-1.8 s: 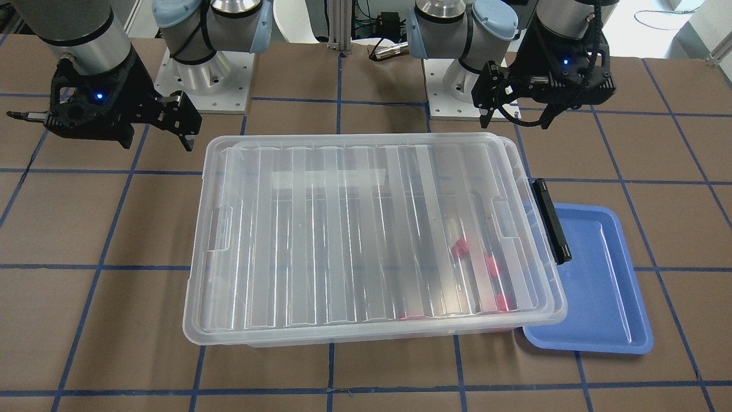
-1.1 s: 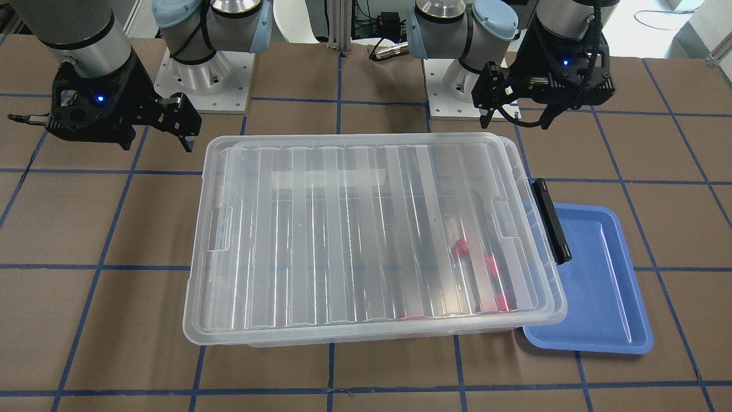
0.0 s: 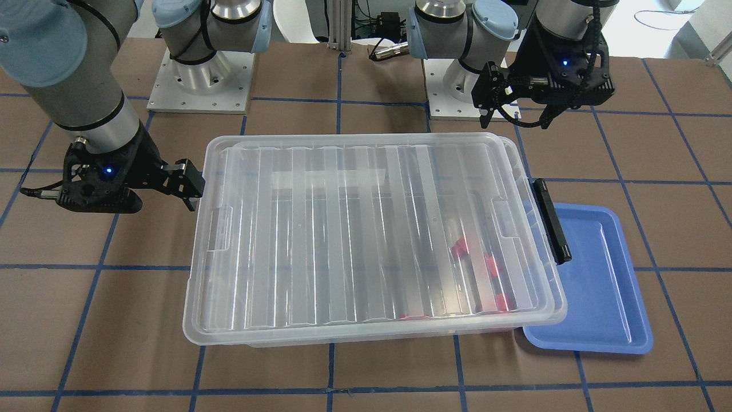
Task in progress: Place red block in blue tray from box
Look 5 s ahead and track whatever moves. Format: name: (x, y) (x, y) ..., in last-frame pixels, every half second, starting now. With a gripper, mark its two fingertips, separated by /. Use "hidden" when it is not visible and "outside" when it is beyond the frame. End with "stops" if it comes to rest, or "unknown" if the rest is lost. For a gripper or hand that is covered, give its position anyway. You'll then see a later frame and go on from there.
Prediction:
clear plastic box lid: (367, 233) (367, 233) (367, 233) (367, 233) (357, 234) (339, 235) (308, 235) (277, 236) (262, 235) (250, 235) (246, 235)
robot's left gripper: (539, 125)/(485, 124) (539, 125)/(485, 124) (539, 125)/(485, 124) (539, 125)/(485, 123) (539, 125)/(485, 124) (539, 125)/(485, 123) (539, 125)/(485, 123) (536, 126)/(482, 125) (517, 138)/(466, 132) (490, 185)/(449, 165) (479, 201)/(444, 177)
robot's right gripper: (192, 207)/(137, 205) (202, 222)/(149, 221) (207, 228)/(156, 229) (209, 232)/(159, 234) (205, 235)/(155, 236) (183, 239)/(132, 239) (145, 240)/(93, 239) (115, 239)/(62, 238) (93, 238)/(40, 238) (86, 237)/(32, 237) (81, 235)/(25, 235)

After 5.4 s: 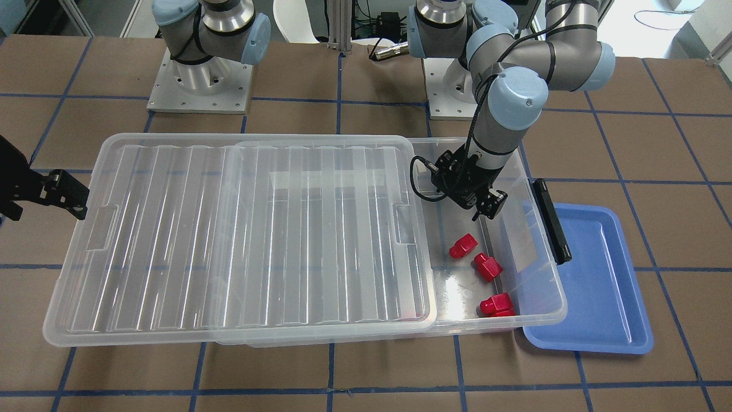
red block: (463, 246) (463, 246) (463, 246) (461, 246) (460, 245) (460, 242) (466, 233) (494, 216) (545, 201) (562, 221) (578, 241)
robot's left gripper: (472, 217)/(441, 191) (476, 225)/(445, 200) (474, 233)/(443, 208) (474, 245)/(443, 219) (472, 247)/(443, 223) (466, 245)/(450, 231) (469, 242)/(457, 233) (499, 209)/(485, 200) (579, 192)/(563, 184) (609, 223)/(595, 218) (589, 246)/(576, 242)
robot's right gripper: (82, 214)/(22, 214) (113, 178)/(51, 177) (121, 168)/(59, 166) (120, 166)/(58, 165) (121, 166)/(59, 165) (122, 165)/(59, 164) (123, 164)/(61, 164) (122, 165)/(60, 164) (123, 166)/(60, 166) (120, 169)/(58, 169) (104, 183)/(44, 183)

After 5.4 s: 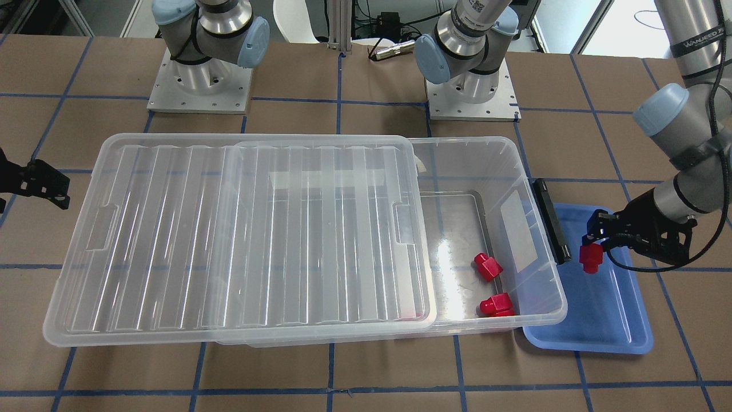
clear plastic box lid: (246, 235) (246, 235) (246, 235) (248, 234) (255, 234) (266, 234) (276, 234) (295, 235) (319, 235) (344, 235) (354, 235)
robot's left gripper: (595, 247)/(582, 243) (625, 231)/(586, 218) (608, 192)/(561, 179) (526, 152)/(472, 144) (540, 132)/(484, 128) (542, 130)/(487, 127) (542, 133)/(487, 130) stops
robot's right gripper: (65, 203)/(6, 206) (62, 220)/(6, 226) (72, 223)/(19, 229) (79, 222)/(27, 228) (90, 219)/(39, 225) (97, 220)/(47, 226) (107, 221)/(57, 227) (127, 224)/(77, 227) (152, 225)/(102, 227) (179, 225)/(129, 226) (188, 225)/(138, 225)

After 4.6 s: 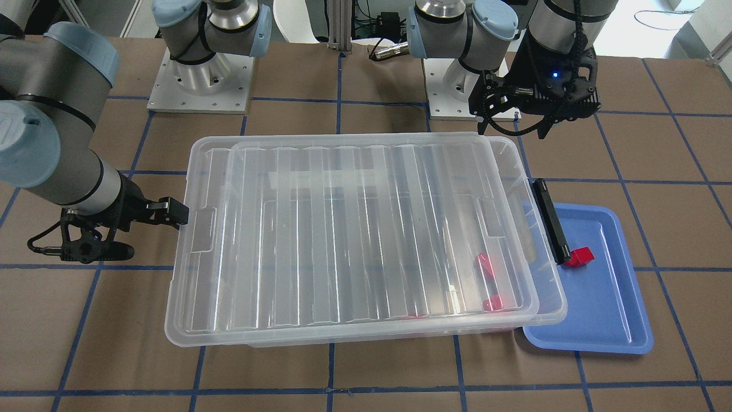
clear plastic box lid: (347, 235) (355, 235) (361, 234) stops
robot's right gripper: (180, 225)/(131, 226) (189, 225)/(139, 225) (194, 225)/(145, 225) (183, 224)/(130, 224) (178, 176)/(120, 174) (197, 162)/(140, 160) (193, 157)/(134, 154) (188, 157)/(129, 153) (188, 151)/(128, 147) stops

